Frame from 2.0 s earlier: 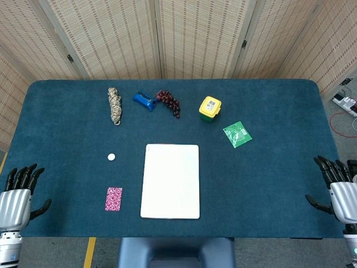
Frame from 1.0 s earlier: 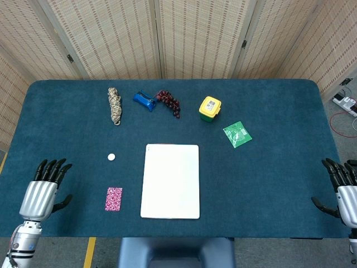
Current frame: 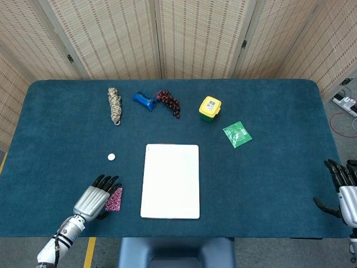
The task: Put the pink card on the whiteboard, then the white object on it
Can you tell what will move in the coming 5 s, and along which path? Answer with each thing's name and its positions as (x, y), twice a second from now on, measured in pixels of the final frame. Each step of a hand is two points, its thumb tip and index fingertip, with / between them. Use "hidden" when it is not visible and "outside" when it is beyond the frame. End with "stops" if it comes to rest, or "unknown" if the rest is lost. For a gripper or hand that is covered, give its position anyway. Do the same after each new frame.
pink patterned card: (114, 199) (114, 199) (114, 199) (114, 199) (113, 198) (114, 194) (146, 185) (164, 185) stops
left robot hand: (108, 213)/(121, 184) (111, 214)/(123, 187) (112, 212)/(124, 185) (111, 211)/(121, 186) (111, 210)/(120, 186) (111, 206)/(120, 182) (141, 195)/(155, 173) (158, 193)/(174, 174) (147, 182)/(163, 159) (124, 164)/(132, 145) (112, 161)/(117, 147)

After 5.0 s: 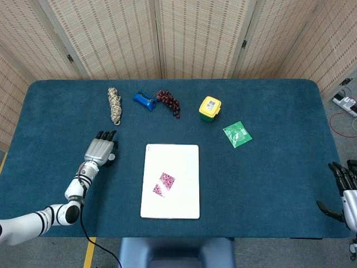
small white disc: (112, 157) (112, 157) (112, 157) (112, 157) (119, 159) (144, 172) (159, 180) (166, 183) stops
left robot hand: (112, 161)/(117, 147) (110, 161)/(113, 152) (110, 161)/(113, 152) (111, 161)/(113, 152) (118, 163)/(122, 154) (141, 176)/(148, 165) (156, 184)/(166, 172) (163, 188)/(174, 175) (162, 185)/(173, 171) (150, 174)/(162, 150) (93, 162)/(95, 137)

